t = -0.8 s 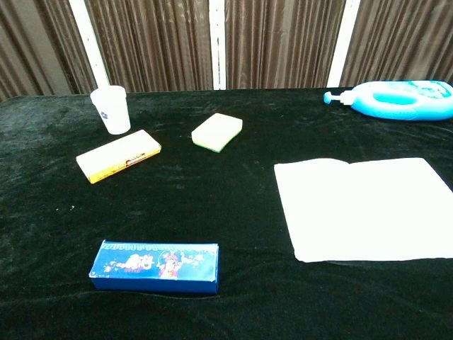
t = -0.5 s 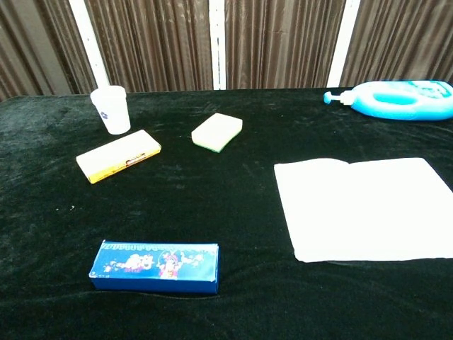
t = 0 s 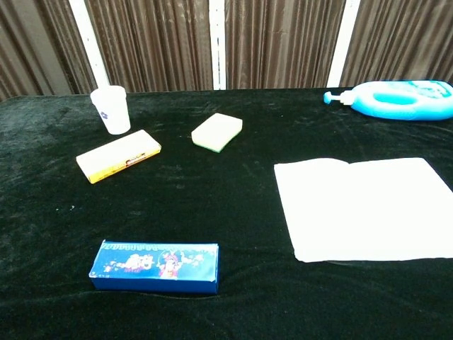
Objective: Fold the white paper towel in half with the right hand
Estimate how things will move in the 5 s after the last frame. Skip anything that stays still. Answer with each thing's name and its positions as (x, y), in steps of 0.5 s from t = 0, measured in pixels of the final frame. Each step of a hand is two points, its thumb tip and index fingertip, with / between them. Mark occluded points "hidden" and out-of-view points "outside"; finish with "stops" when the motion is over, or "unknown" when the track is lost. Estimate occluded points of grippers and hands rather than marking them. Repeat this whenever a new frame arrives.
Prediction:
white paper towel with yellow backing: (369, 209) (369, 209) (369, 209) (369, 209) (369, 209) (368, 207) (364, 187) (360, 179) (358, 174) (370, 158) (381, 148)
right robot hand: outside (452, 230)/(425, 143) (402, 256)/(374, 169) (371, 263)/(348, 180) (361, 264)/(341, 184) (354, 261)/(338, 183) (353, 213)/(340, 154) (343, 198)/(336, 153) (339, 189)/(336, 158) (369, 166)/(365, 146) (388, 156)/(407, 121)

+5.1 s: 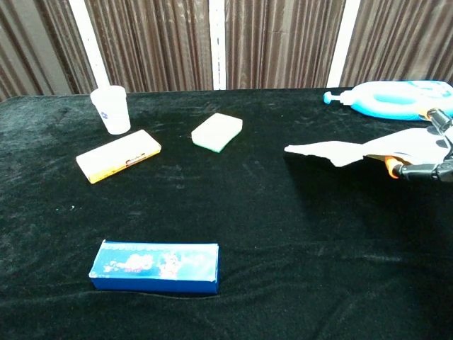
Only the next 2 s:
white paper towel with yellow backing: (382, 148) (391, 139) (410, 184) (413, 195) (413, 195)
right robot hand: (389, 156)/(418, 115) (404, 144)/(449, 117) (439, 137)/(443, 122) (446, 125)/(451, 115) outside

